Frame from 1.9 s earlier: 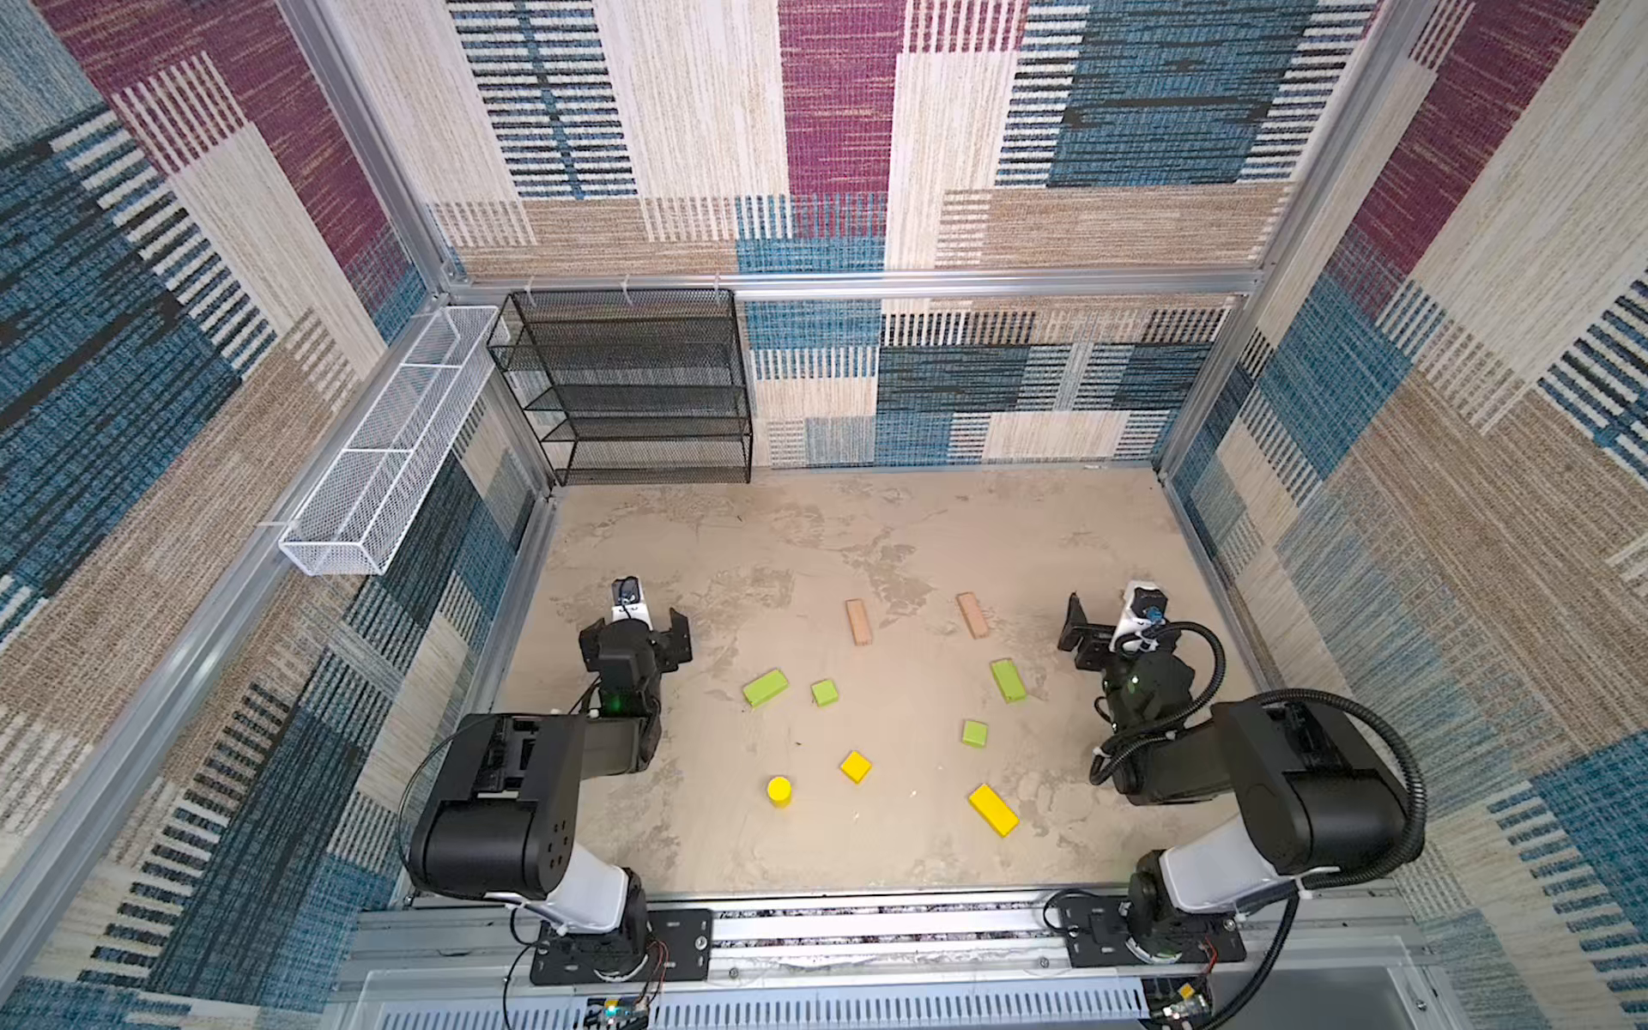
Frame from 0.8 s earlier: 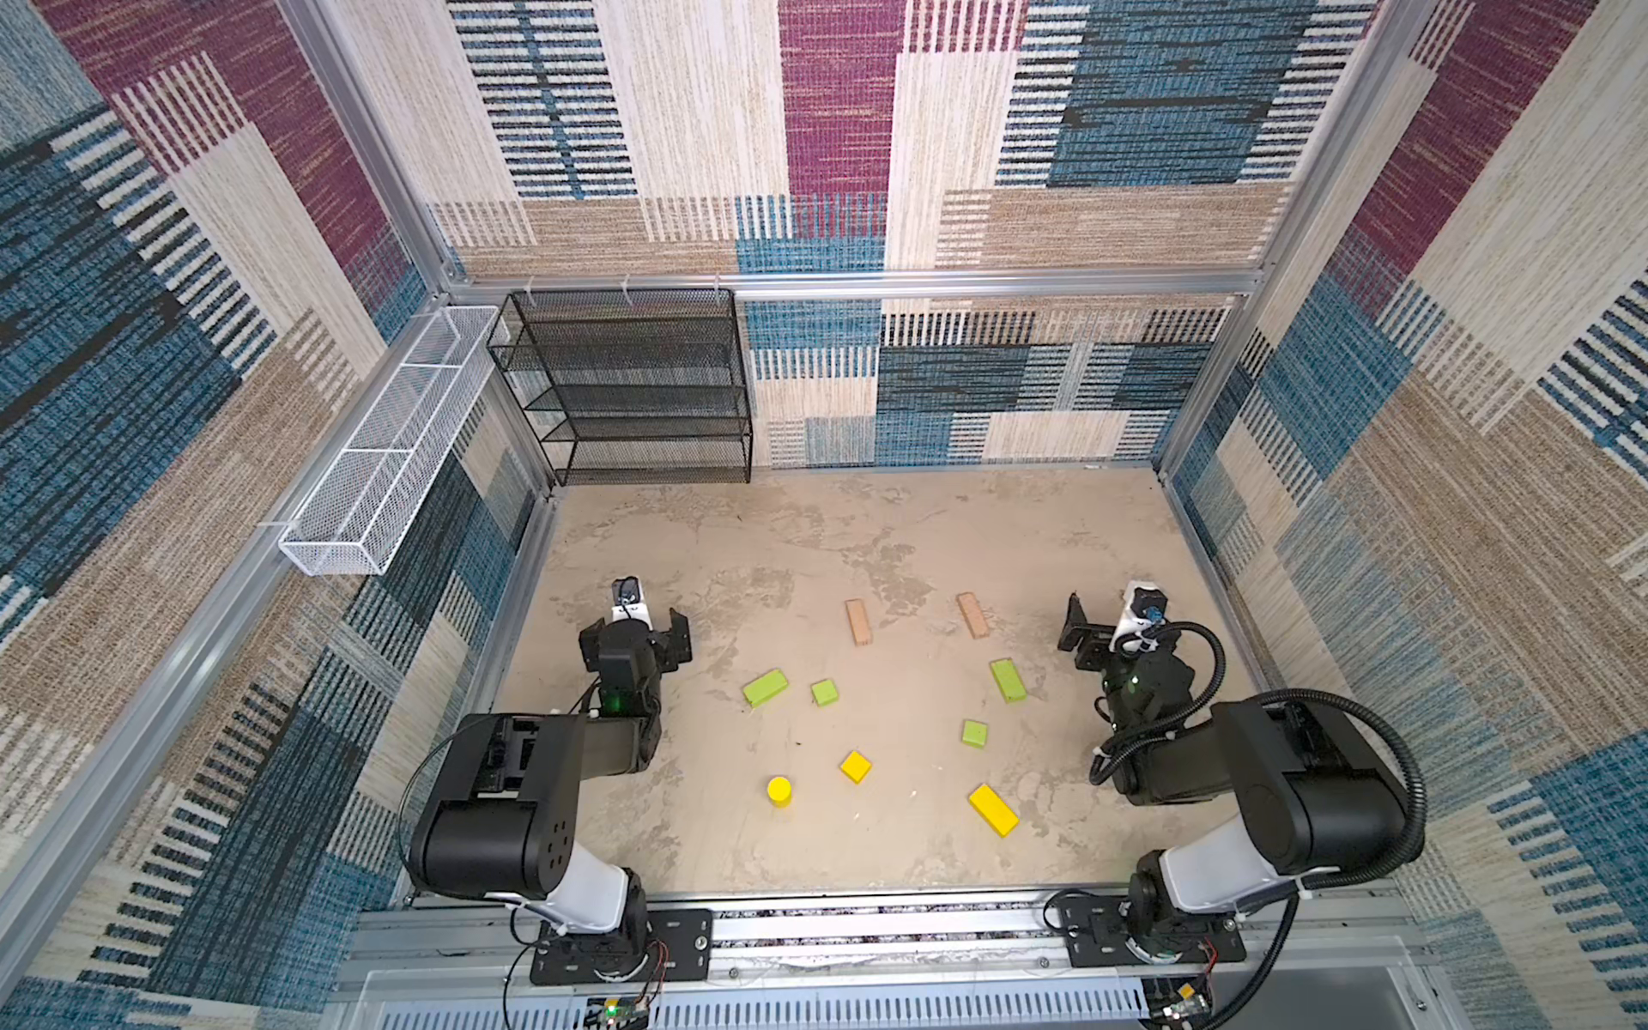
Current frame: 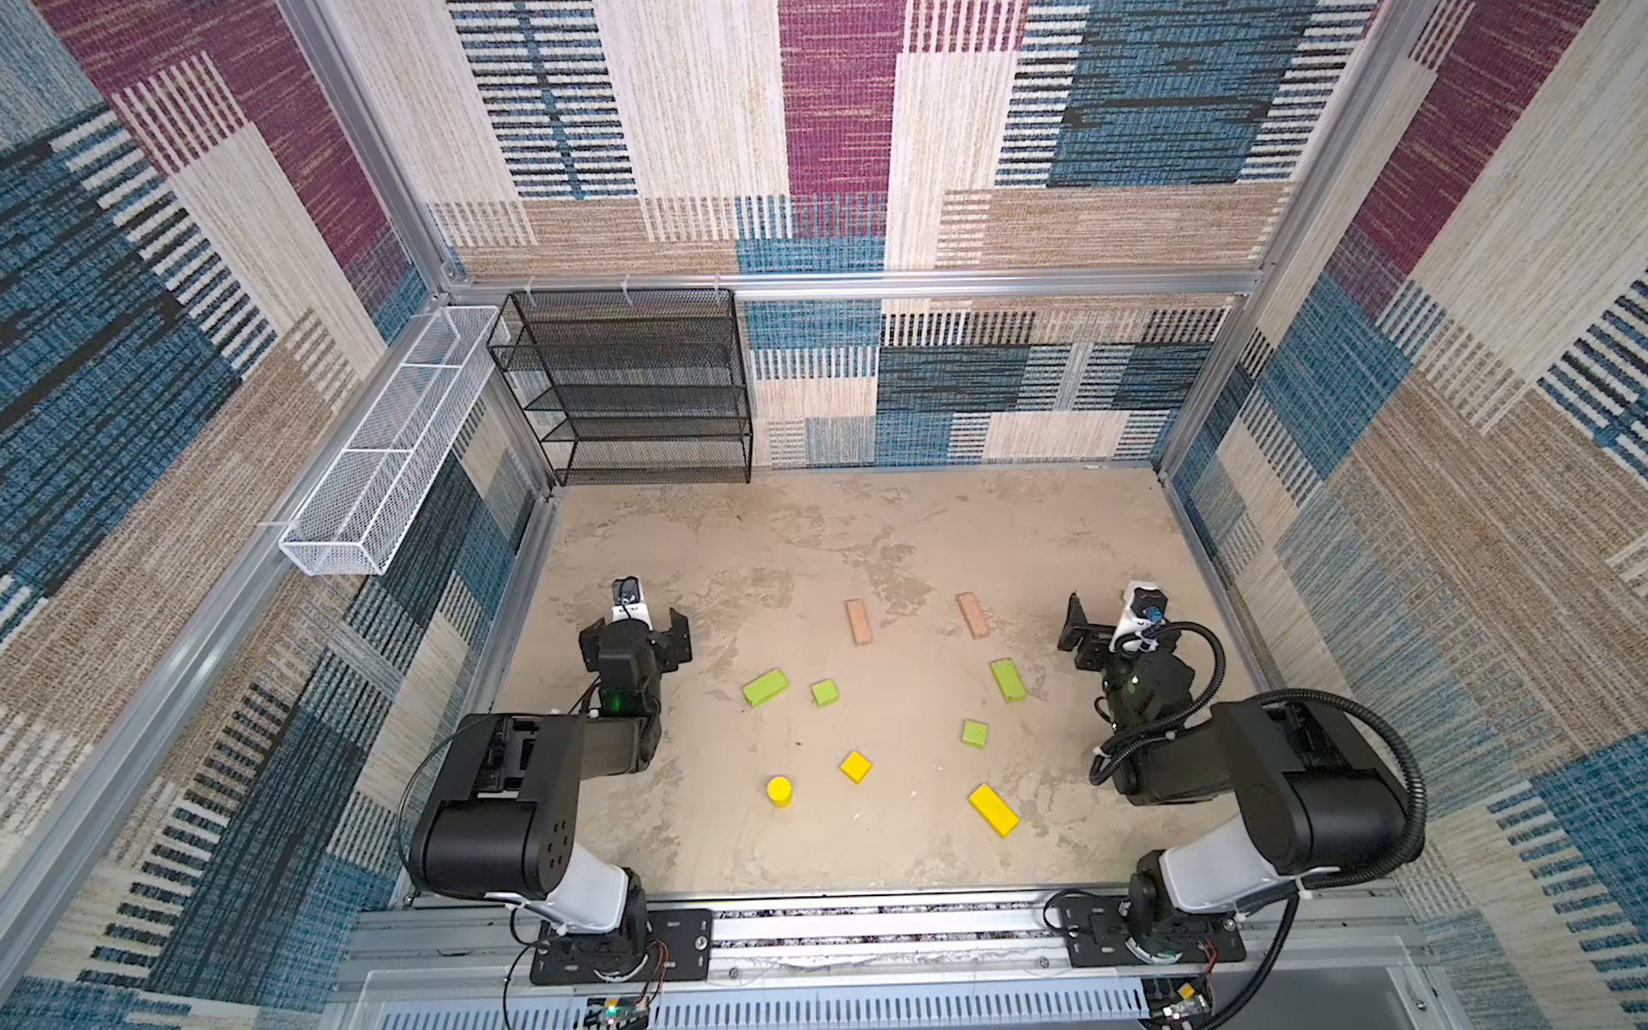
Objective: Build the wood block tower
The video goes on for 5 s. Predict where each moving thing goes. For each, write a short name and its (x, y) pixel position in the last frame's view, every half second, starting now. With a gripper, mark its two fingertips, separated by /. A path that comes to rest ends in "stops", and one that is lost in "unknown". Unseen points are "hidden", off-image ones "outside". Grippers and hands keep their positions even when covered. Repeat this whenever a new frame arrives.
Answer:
tan wooden block: (857, 621) (857, 621) (857, 621) (857, 621) (857, 621) (857, 621) (857, 621) (864, 624) (876, 636) (882, 645) hidden
robot's left gripper: (604, 623)/(669, 614) (606, 622)/(667, 614) (603, 571)/(654, 565) (672, 581)/(729, 580) (737, 614)/(788, 619) (723, 625)/(775, 626) (714, 629)/(767, 628) stops
robot's right gripper: (1074, 597)/(1142, 605) (1074, 597)/(1141, 605) (1071, 565)/(1132, 572) (1004, 593)/(1057, 598) (874, 599)/(923, 589) (827, 604)/(875, 587) (838, 610)/(884, 592) (853, 597)/(898, 583) (880, 615)/(920, 603) (876, 619)/(923, 608) (856, 643)/(915, 635)

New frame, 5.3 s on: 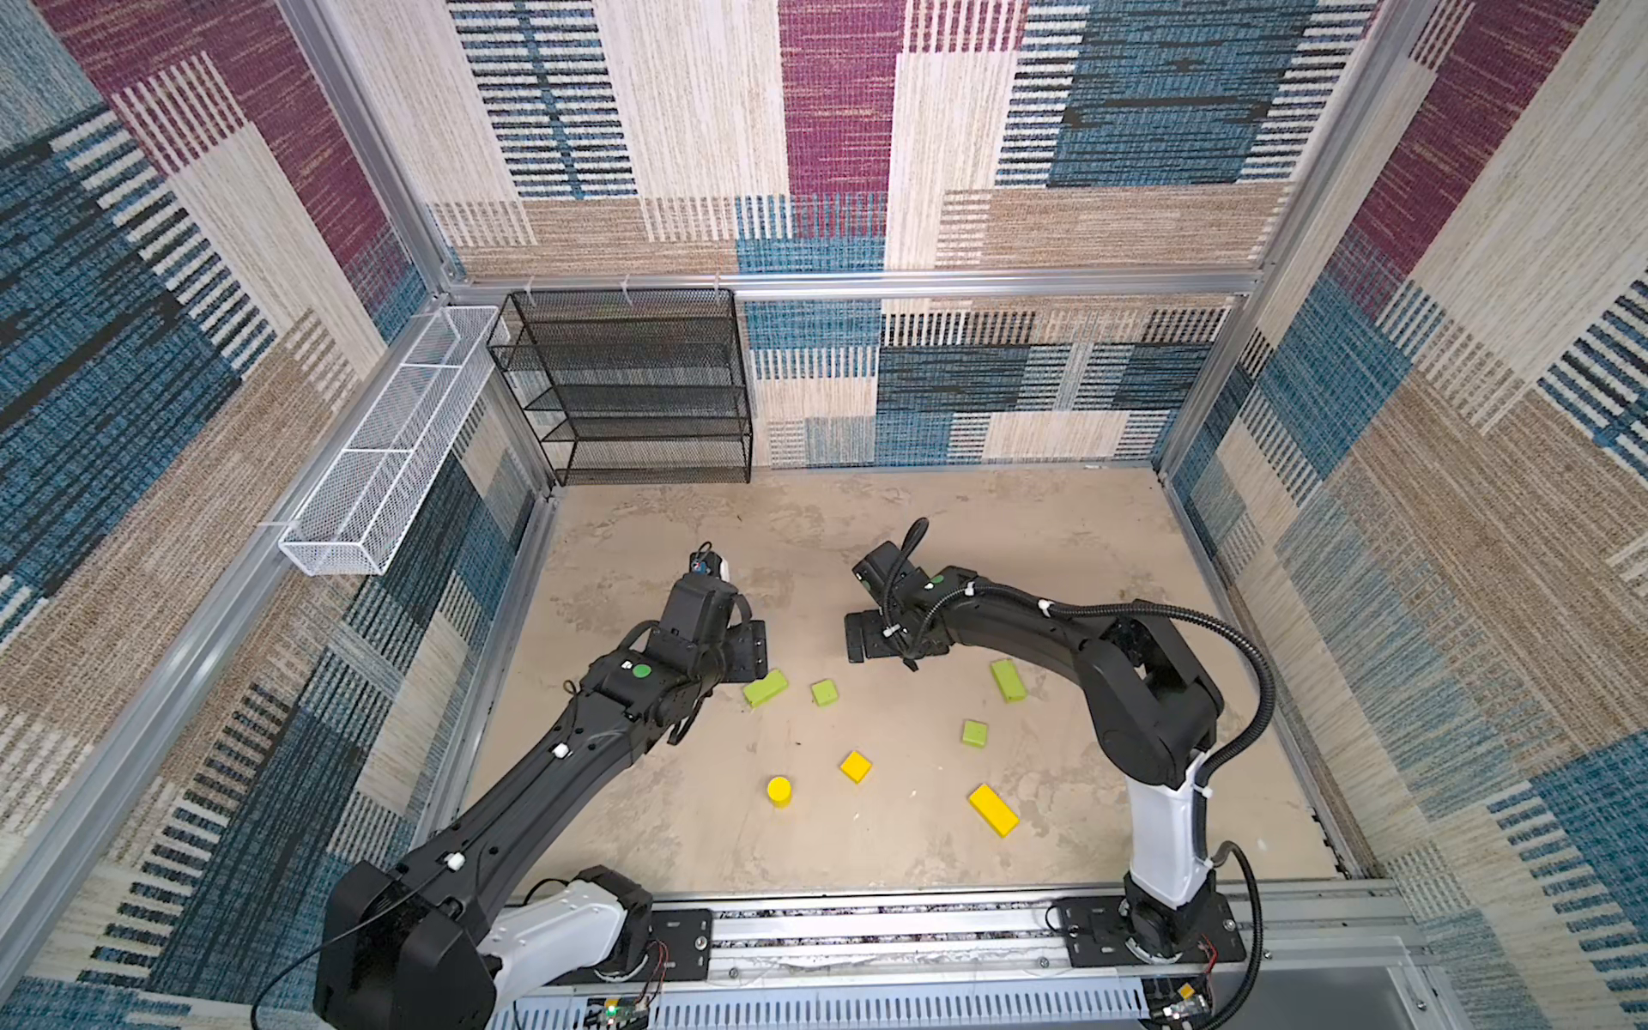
robot's right gripper: (853, 646)/(913, 641) (857, 649)/(916, 645) (863, 648)/(904, 646) (870, 629)/(914, 629) (864, 611)/(907, 611) (862, 613)/(908, 612) (857, 611)/(912, 611) (870, 589)/(929, 590) (948, 604)/(1004, 612) (952, 616)/(1004, 627) (944, 617)/(986, 627)

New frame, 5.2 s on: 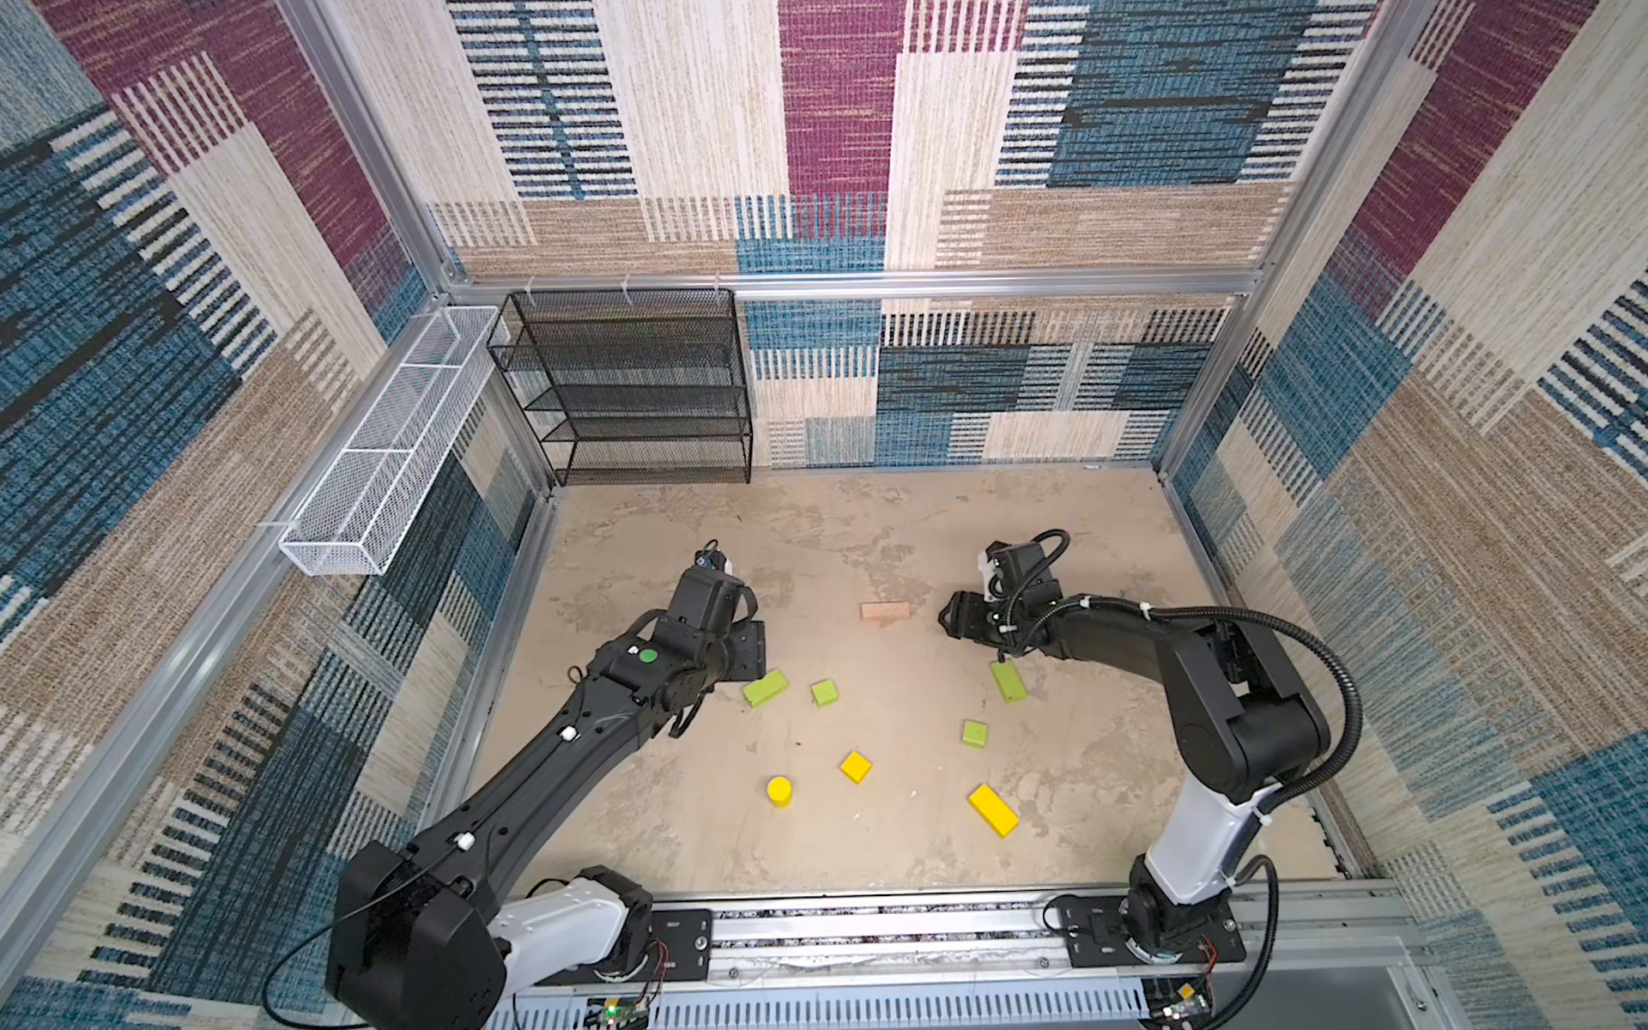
robot's right gripper: (939, 618)/(974, 627) (918, 620)/(949, 629) (921, 583)/(968, 591) (928, 605)/(983, 596) (927, 616)/(980, 601) (937, 616)/(976, 605) (927, 626)/(970, 619) (891, 645)/(936, 645) (869, 636)/(915, 638) (867, 629)/(912, 630) (865, 624)/(910, 625)

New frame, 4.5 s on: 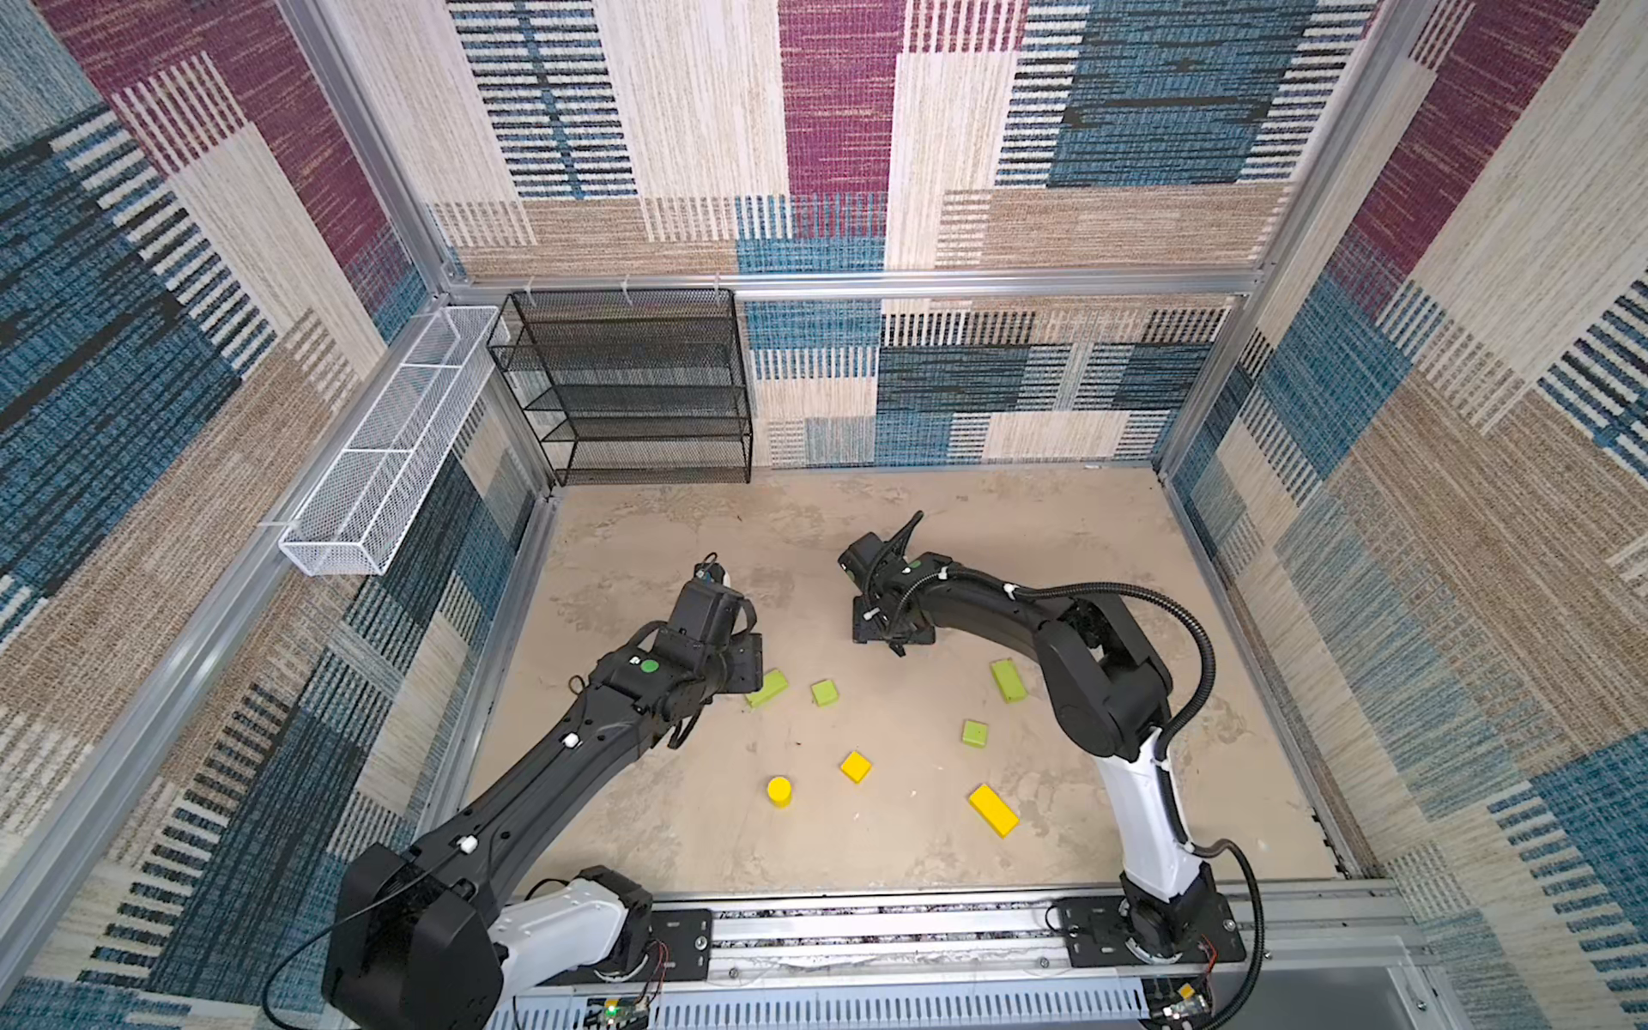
robot's left gripper: (709, 655)/(756, 654) (709, 655)/(756, 654) (708, 654)/(755, 654) (706, 654)/(753, 653) (706, 654)/(753, 653) (705, 653)/(752, 651) (706, 648)/(754, 647) (709, 647)/(756, 649) (706, 664)/(755, 674) (724, 681)/(769, 698) (740, 695)/(773, 707)
robot's right gripper: (867, 629)/(912, 630) (865, 625)/(910, 626) (864, 623)/(909, 624) (859, 621)/(911, 623) (856, 621)/(915, 623) (856, 620)/(915, 622) (866, 604)/(928, 608) (910, 602)/(975, 610) (940, 608)/(1003, 620) (960, 614)/(1023, 627) (960, 611)/(1022, 624)

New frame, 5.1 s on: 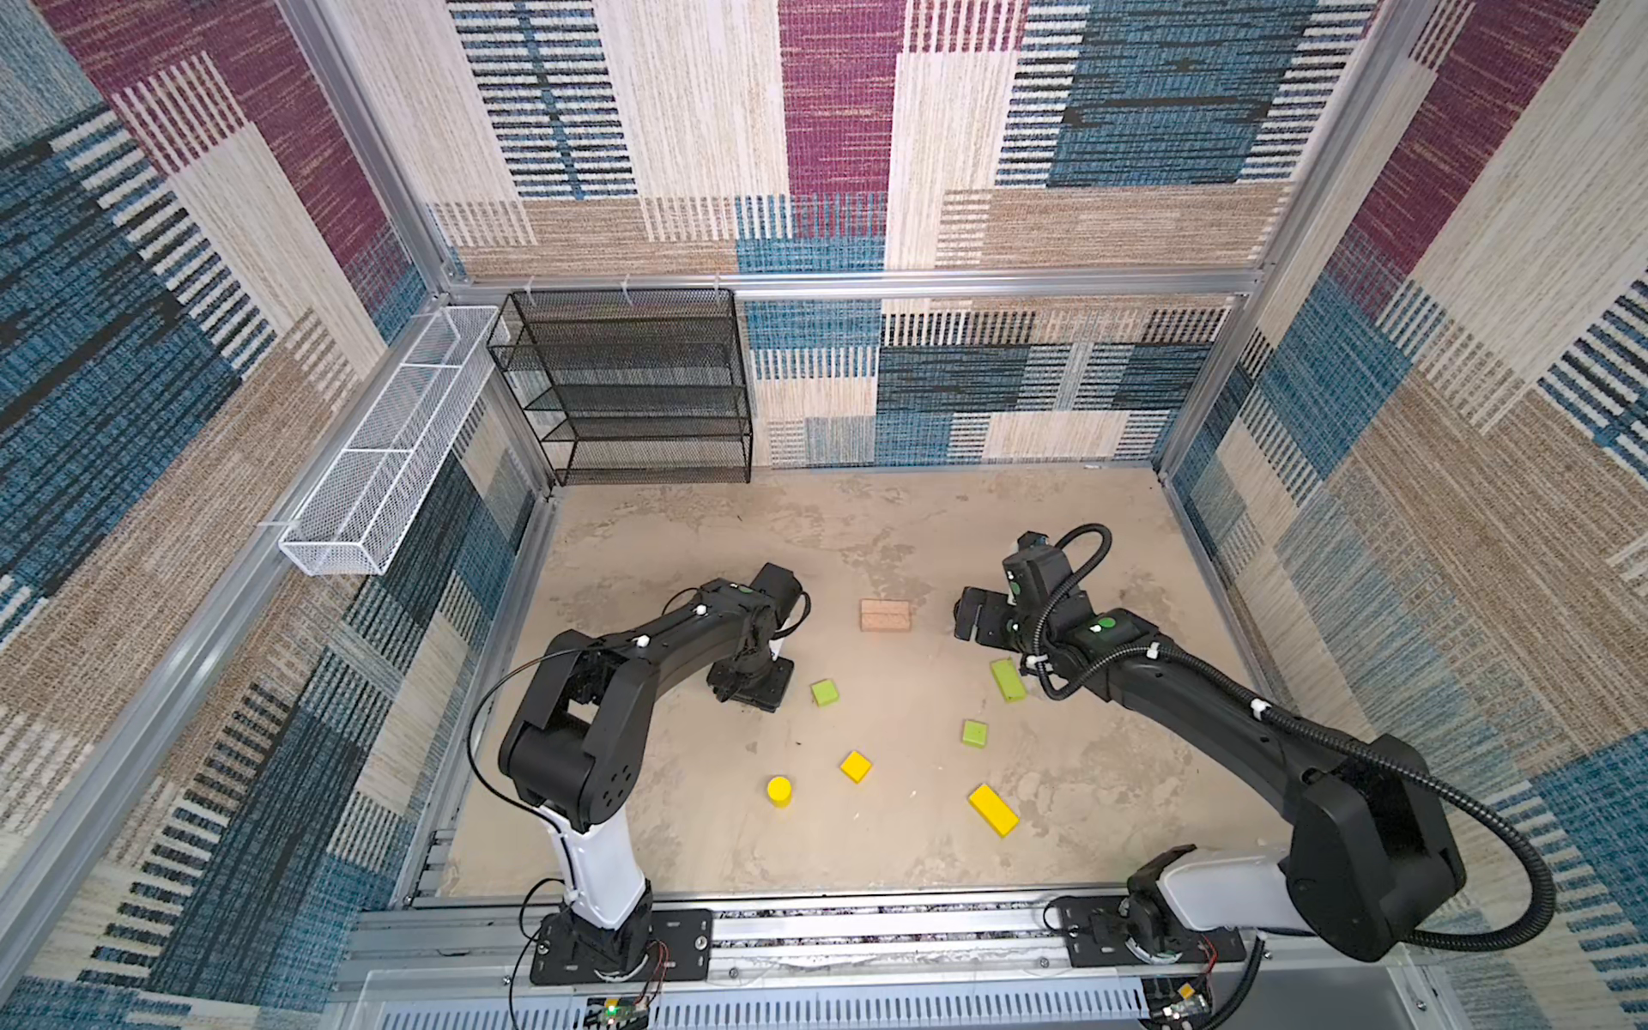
long green block: hidden hidden hidden (770, 690) (773, 690) (773, 686) (788, 660) (830, 623) (870, 610) stops
robot's left gripper: (742, 697)/(770, 706) (753, 706)/(776, 711) (750, 698)/(783, 703) (754, 690)/(785, 695) (760, 696)/(787, 700) (765, 696)/(784, 698) (773, 669)/(792, 671) (825, 626)/(844, 629) (864, 618)/(882, 619) stops
robot's right gripper: (957, 609)/(1019, 622) (955, 608)/(1016, 621) (956, 612)/(1018, 625) (956, 613)/(1018, 626) (956, 615)/(1018, 628) (955, 612)/(1016, 625) (958, 609)/(1019, 622) (985, 607)/(1046, 625) (1001, 606)/(1062, 624) (1010, 624)/(1070, 643) (1011, 622)/(1071, 641)

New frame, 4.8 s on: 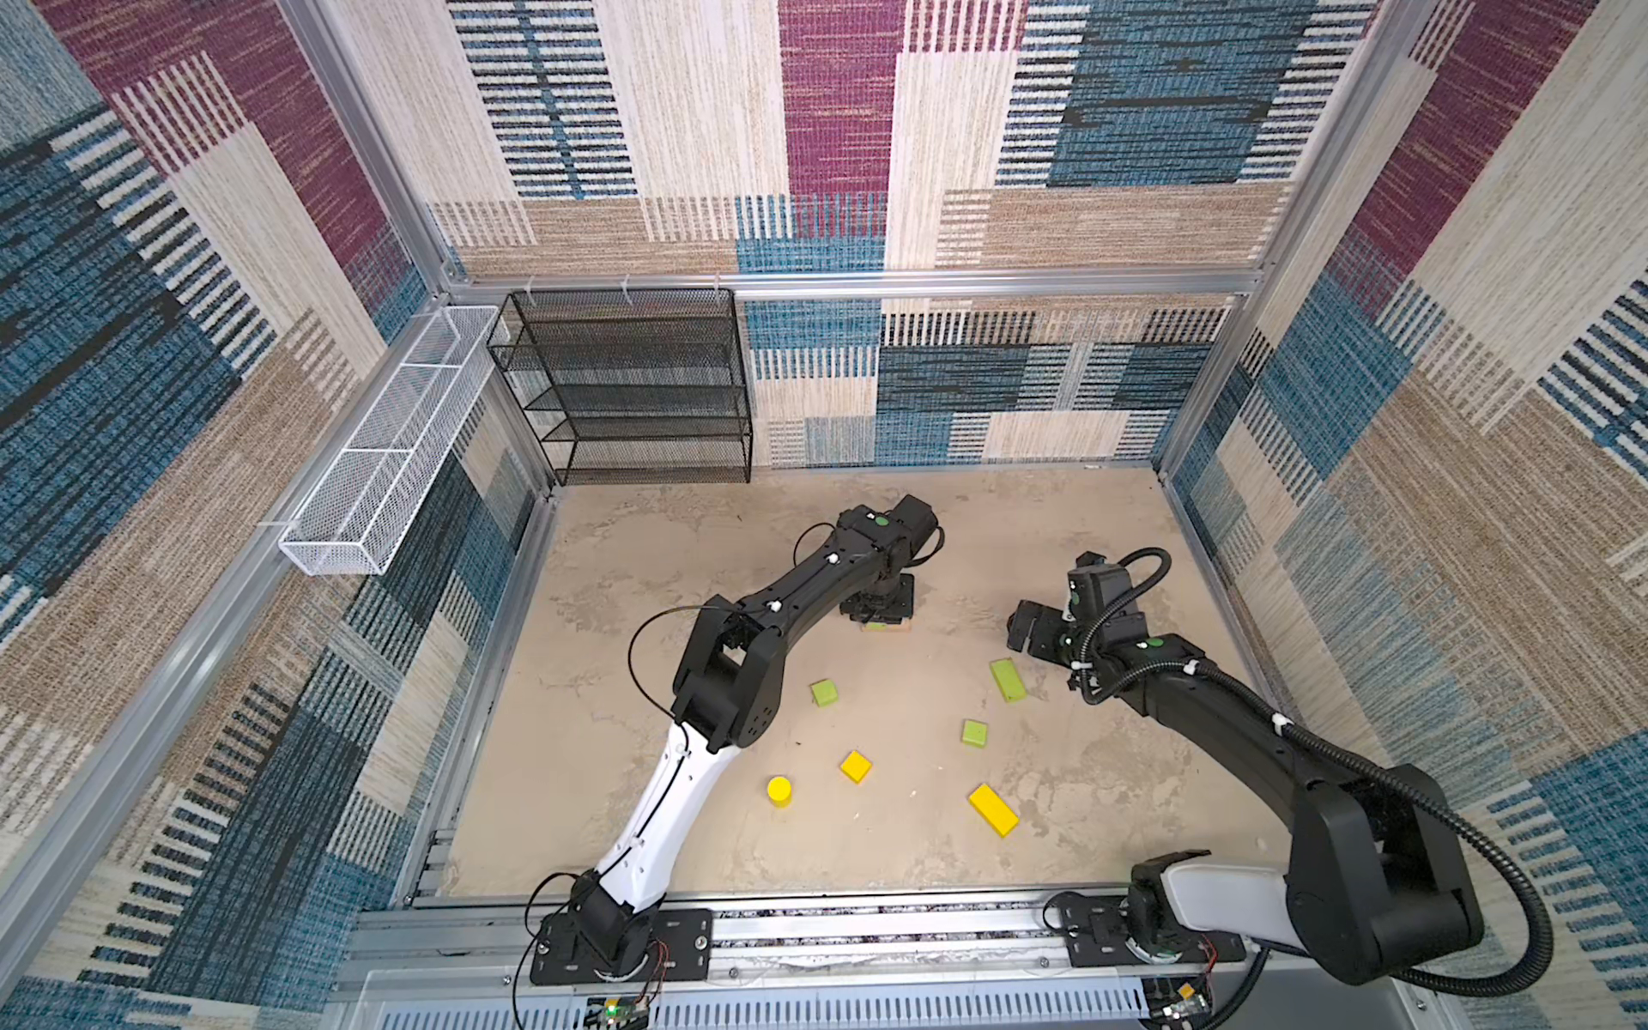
robot's left gripper: (869, 618)/(887, 619) (870, 617)/(888, 618) (871, 617)/(888, 618) (869, 617)/(890, 618) (868, 617)/(892, 618) (865, 611)/(899, 611) (864, 573)/(900, 574) (858, 581)/(892, 584) (859, 591)/(889, 593) (857, 590)/(884, 590) (843, 588)/(869, 587)
robot's right gripper: (1011, 622)/(1071, 641) (1011, 623)/(1071, 642) (1011, 624)/(1072, 644) (1013, 626)/(1073, 646) (1013, 627)/(1073, 647) (1010, 627)/(1070, 647) (1000, 641)/(1055, 657) (1005, 667)/(1053, 677) (996, 686)/(1041, 693) (997, 674)/(1039, 679) (985, 677)/(1024, 678)

